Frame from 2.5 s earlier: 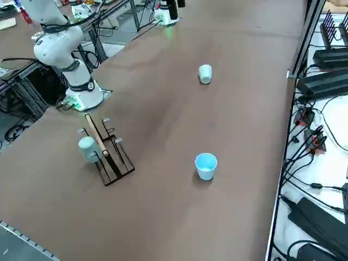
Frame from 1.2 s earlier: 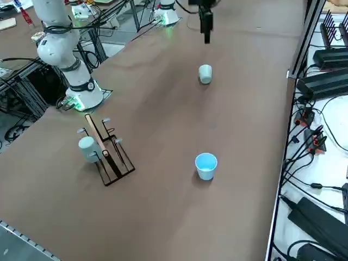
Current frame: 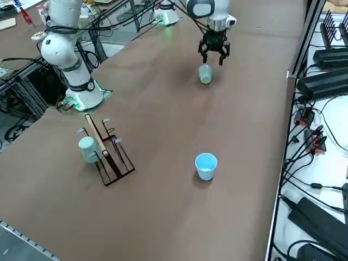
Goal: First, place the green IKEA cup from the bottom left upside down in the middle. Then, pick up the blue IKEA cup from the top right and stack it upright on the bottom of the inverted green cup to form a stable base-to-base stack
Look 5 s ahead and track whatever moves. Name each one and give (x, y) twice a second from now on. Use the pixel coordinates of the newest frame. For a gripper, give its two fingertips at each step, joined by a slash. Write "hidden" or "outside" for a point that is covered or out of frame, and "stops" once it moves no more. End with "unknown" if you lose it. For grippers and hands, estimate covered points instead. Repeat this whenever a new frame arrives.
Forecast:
green plastic cup: (205, 74) (206, 74) (207, 74) (207, 74) (207, 74) (207, 74) (208, 74) (210, 74) (206, 78) (198, 85) (189, 91)
gripper: (222, 64)/(205, 62) (220, 71)/(204, 70) (218, 76)/(202, 75) (216, 77)/(201, 76) (215, 77)/(200, 76) (214, 78)/(200, 77) (214, 78)/(200, 77) (215, 78)/(201, 77) (219, 76)/(204, 75) (212, 86)/(196, 82) (197, 95)/(181, 86)

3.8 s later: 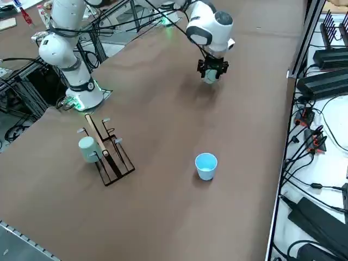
green plastic cup: (210, 74) (202, 81) (193, 88) (185, 95) (179, 103) (174, 112) (171, 116) stops
gripper: (218, 77)/(203, 76) (218, 79)/(202, 77) (204, 91)/(187, 84) (191, 99)/(176, 89) (180, 110)/(169, 101) (173, 116)/(165, 107) (172, 117)/(165, 106) (174, 112)/(167, 102) (174, 100)/(167, 90) (186, 92)/(179, 83) (196, 104)/(192, 92)

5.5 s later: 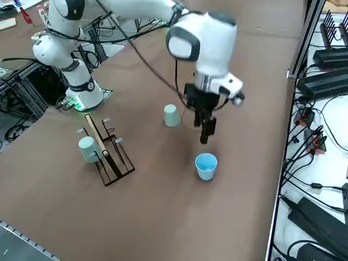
blue plastic cup: (206, 166) (206, 166) (206, 162) (205, 154) (204, 147) (196, 116) (186, 100) (174, 93) (170, 93) (168, 96) (167, 99)
gripper: (203, 141)/(197, 125) (204, 159)/(198, 142) (206, 163)/(200, 149) (203, 163)/(201, 159) (200, 147)/(200, 146) (195, 108)/(195, 108) (183, 89)/(183, 89) (175, 85)/(175, 84) (172, 94)/(172, 94) (171, 94)/(171, 94) (169, 95)/(169, 95)

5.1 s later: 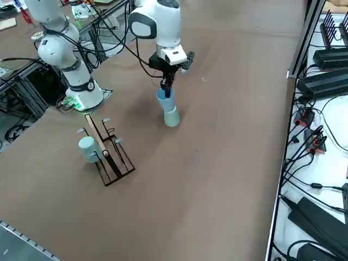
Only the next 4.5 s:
gripper: (169, 95)/(169, 95) (169, 96)/(169, 96) (169, 97)/(169, 96) (169, 97)/(169, 96) (168, 98)/(170, 94) (166, 99)/(172, 88) (169, 91)/(175, 80) (178, 72)/(185, 61) (188, 55)/(195, 44) (184, 40)/(193, 28)

